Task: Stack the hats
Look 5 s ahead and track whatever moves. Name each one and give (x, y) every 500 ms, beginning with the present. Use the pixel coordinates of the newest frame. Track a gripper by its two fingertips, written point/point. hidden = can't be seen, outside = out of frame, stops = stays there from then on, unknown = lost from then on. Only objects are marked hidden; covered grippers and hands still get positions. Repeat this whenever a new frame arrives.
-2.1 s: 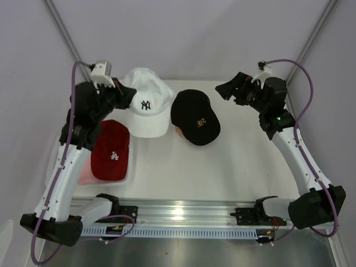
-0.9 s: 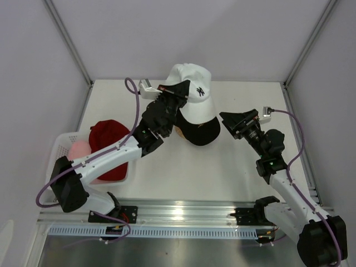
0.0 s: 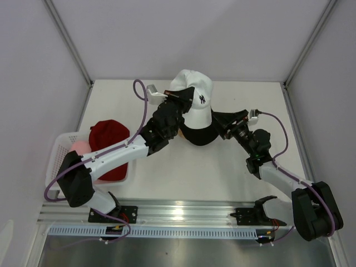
white baseball cap: (193, 97) (202, 96) (205, 91) (203, 69) (181, 69) (172, 78) (179, 85) (189, 96) (197, 108) (198, 116) (199, 117)
robot's left gripper: (193, 87)/(193, 87) (196, 84)/(196, 84) (192, 86)/(192, 86) (157, 85)/(163, 74) (121, 88)/(138, 83) (124, 94)/(143, 90) (121, 95)/(141, 91) (125, 96)/(144, 93) (128, 97)/(147, 94) (129, 98)/(148, 95) (132, 99)/(151, 98)
robot's right gripper: (213, 112)/(213, 121) (212, 116)/(211, 124) (214, 114)/(214, 114) (217, 85)/(217, 85) (188, 76)/(188, 76) (192, 80)/(192, 80) (192, 96)/(192, 96) (209, 101)/(209, 101) (215, 118)/(215, 118) (217, 131)/(217, 131) (219, 132)/(219, 132)

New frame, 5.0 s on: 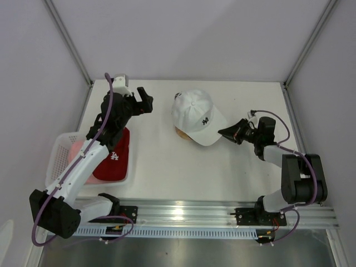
robot's left gripper: (132, 99)/(151, 98) (151, 92)/(169, 96) (185, 91)/(200, 97) (185, 90)/(200, 92) (177, 95)/(194, 97) (118, 103)/(137, 99) (113, 124)/(133, 126) (112, 122)/(127, 132) (112, 128)/(124, 138) (108, 130)/(116, 136) (110, 135)/(111, 135)
robot's right gripper: (219, 132)/(219, 132) (222, 121)/(230, 128) (209, 90)/(219, 92) (197, 91)/(206, 93) (196, 92)/(208, 94) (210, 77)/(225, 77) (201, 86)/(216, 83) (205, 85)/(220, 83) (209, 85)/(223, 84) stops

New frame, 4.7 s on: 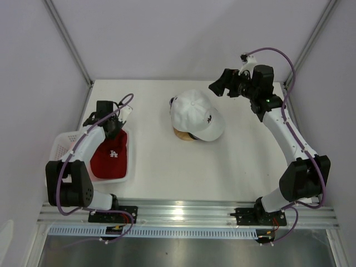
red baseball cap: (108, 150) (110, 145) (118, 115) (150, 109) (183, 103) (202, 102) (207, 100) (203, 100) (199, 105) (201, 112) (205, 112)
robot's left gripper: (109, 132)/(113, 135) (111, 136)/(111, 136) (119, 105)/(119, 105) (150, 78)/(150, 78) (180, 85)/(180, 85) (190, 82)/(190, 82) (193, 85)/(193, 85) (158, 81)/(177, 77) (130, 94)/(146, 88) (154, 101)/(166, 98) (165, 103)/(174, 103)
robot's right gripper: (210, 86)/(224, 85) (212, 86)/(226, 85) (206, 84)/(218, 83) (210, 90)/(220, 90) (230, 101)/(240, 103) (221, 117)/(227, 119) (221, 113)/(221, 113) (219, 108)/(219, 108) (220, 113)/(220, 113) (222, 118)/(222, 118) (226, 118)/(226, 118)

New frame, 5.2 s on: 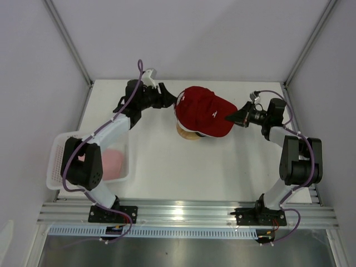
red baseball cap: (205, 112) (205, 111) (203, 110) (200, 110) (201, 108) stops
robot's left gripper: (168, 98)/(177, 99) (172, 94)/(179, 94) (174, 99)/(178, 100) (174, 104)/(177, 104) (173, 106)/(176, 106) (155, 101)/(169, 102) (124, 106)/(141, 103) (120, 118)/(133, 113) (159, 103)/(170, 102) (169, 104)/(177, 103) (171, 105)/(175, 105)
robot's right gripper: (225, 118)/(225, 118) (224, 117)/(224, 117) (224, 113)/(224, 114) (222, 116)/(223, 119) (224, 112)/(227, 116) (230, 87)/(237, 89) (215, 87)/(224, 88) (188, 91)/(199, 88) (183, 92)/(195, 86) (182, 92)/(194, 86) (186, 91)/(200, 87)

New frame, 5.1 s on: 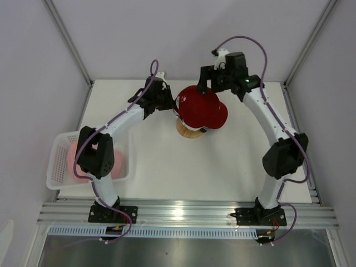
pink baseball cap: (95, 161) (95, 161) (95, 161) (95, 161) (95, 161) (95, 161) (96, 160) (97, 150) (114, 121) (149, 103) (166, 95)
robot's left gripper: (171, 105)/(174, 105) (172, 109)/(175, 108) (166, 109)/(173, 109) (156, 101)/(172, 100) (93, 128)/(110, 116) (69, 168)/(77, 148) (77, 158)/(82, 148) (81, 144)/(81, 144) (90, 109)/(90, 109) (134, 94)/(134, 94) (146, 87)/(146, 87)
robot's right gripper: (196, 89)/(211, 86) (212, 94)/(225, 95) (216, 92)/(230, 95) (217, 90)/(231, 92) (217, 89)/(232, 90) (211, 96)/(225, 96) (211, 97)/(224, 96) (210, 96)/(223, 96) (200, 84)/(208, 84) (179, 106)/(184, 106) (178, 106)/(184, 107)

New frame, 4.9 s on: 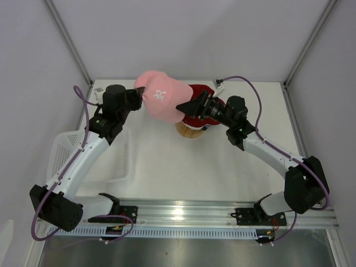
pink baseball cap: (164, 96) (175, 90) (203, 78) (206, 91) (205, 98) (205, 91) (205, 88) (205, 88) (205, 89) stops
robot's left gripper: (143, 88)/(143, 88) (156, 86)/(156, 83) (132, 74)/(146, 65) (139, 93)/(152, 88) (159, 98)/(170, 95) (163, 100)/(173, 98) (164, 99)/(173, 98) (166, 97)/(175, 93) (172, 90)/(178, 88) (174, 97)/(174, 97) (170, 86)/(170, 86)
robot's right gripper: (176, 106)/(184, 108) (189, 101)/(189, 101) (218, 87)/(218, 87) (226, 96)/(226, 96) (225, 102)/(225, 102) (227, 96)/(227, 96) (228, 90)/(228, 90) (227, 93)/(227, 93) stops

